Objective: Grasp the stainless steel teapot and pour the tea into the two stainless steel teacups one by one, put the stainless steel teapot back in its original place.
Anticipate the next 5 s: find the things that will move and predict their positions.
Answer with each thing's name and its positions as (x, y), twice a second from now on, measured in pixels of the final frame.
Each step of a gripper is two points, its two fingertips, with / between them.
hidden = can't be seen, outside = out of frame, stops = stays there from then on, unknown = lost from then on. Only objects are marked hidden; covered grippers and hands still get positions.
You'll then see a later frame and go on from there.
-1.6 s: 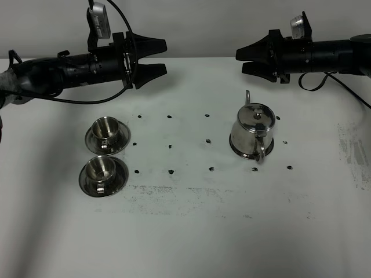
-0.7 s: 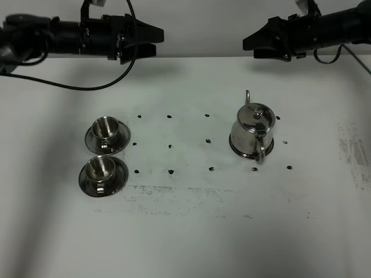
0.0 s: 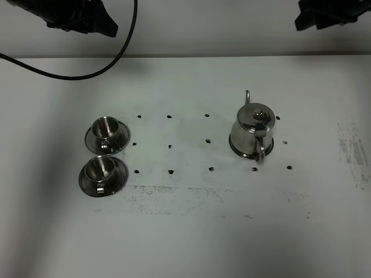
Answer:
left gripper: (117, 29)/(108, 31) (86, 42)/(76, 46) (63, 52)/(52, 58) outside outside outside outside outside outside outside outside
right gripper: (296, 25)/(315, 26) (320, 33)/(338, 36) (333, 49)/(349, 54) (306, 91)/(327, 98) (300, 99)/(322, 106) (299, 98)/(321, 105) (297, 98)/(319, 106) (289, 99)/(311, 107) (275, 111)/(297, 117) (246, 147)/(269, 147) (245, 145)/(268, 146)

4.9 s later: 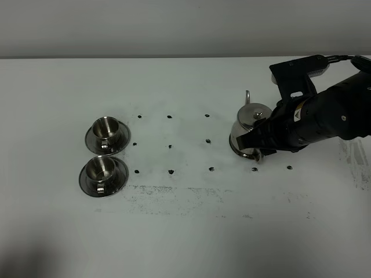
right gripper: (243, 144)/(267, 145) (249, 148)/(271, 147) (254, 153)/(275, 149) (256, 151)/(278, 146) (257, 145)/(279, 141) (258, 143)/(280, 139) (259, 145)/(279, 140) (260, 147)/(279, 141) (265, 148)/(276, 143) (267, 146)/(274, 143) (267, 145)/(273, 141)

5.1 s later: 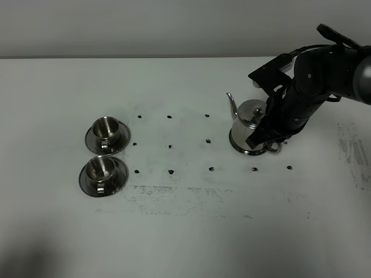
stainless steel teapot: (252, 125) (237, 115) (223, 105) (199, 112) (168, 130) (159, 137) (153, 142) (148, 142) (144, 138) (142, 136) (142, 136)
right gripper: (267, 144)/(273, 141) (257, 133)/(262, 129) (246, 122)/(251, 118) (225, 123)/(228, 118) (196, 132)/(197, 127) (186, 134)/(186, 129) (178, 135)/(177, 130) (172, 132)/(170, 127) (167, 125)/(165, 120) (164, 120)/(162, 116) (164, 120)/(162, 116)

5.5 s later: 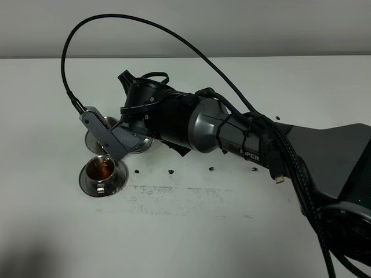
stainless steel teapot: (141, 133) (141, 131) (140, 131) (140, 131) (140, 134) (146, 144) (155, 170) (156, 189) (155, 184) (152, 123) (149, 108)
right gripper: (163, 118)/(161, 113) (162, 115)/(160, 110) (161, 114)/(159, 109) (161, 115)/(159, 110) (163, 121)/(161, 116) (172, 142)/(172, 137) (183, 181)/(186, 176) (181, 200)/(184, 195) (181, 193)/(183, 188) (180, 127)/(181, 121) (175, 106)/(175, 102)

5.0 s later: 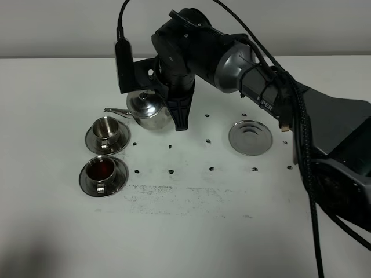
stainless steel teapot: (150, 108) (149, 109) (148, 109) (146, 104) (145, 101) (145, 100) stops
right gripper: (175, 107)/(175, 102) (173, 105)/(173, 101) (171, 102)/(170, 98) (168, 94)/(167, 89) (166, 88)/(164, 84) (166, 87)/(164, 82) (166, 85)/(164, 81) stops

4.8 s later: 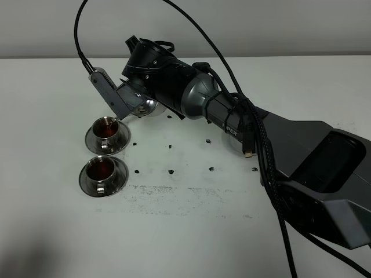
stainless steel teapot: (147, 97) (146, 97) (145, 98) (144, 98) (143, 98) (142, 97) (142, 95) (140, 93) (138, 89) (138, 95) (143, 111)
right gripper: (166, 83)/(165, 79) (166, 83)/(164, 79) (164, 84)/(162, 79) (163, 84)/(161, 79) (161, 82)/(159, 78) (160, 80)/(157, 76) (159, 78)/(156, 74) (159, 80)/(158, 75) (161, 83)/(161, 78) (164, 97)/(165, 92) (168, 121)/(171, 116)

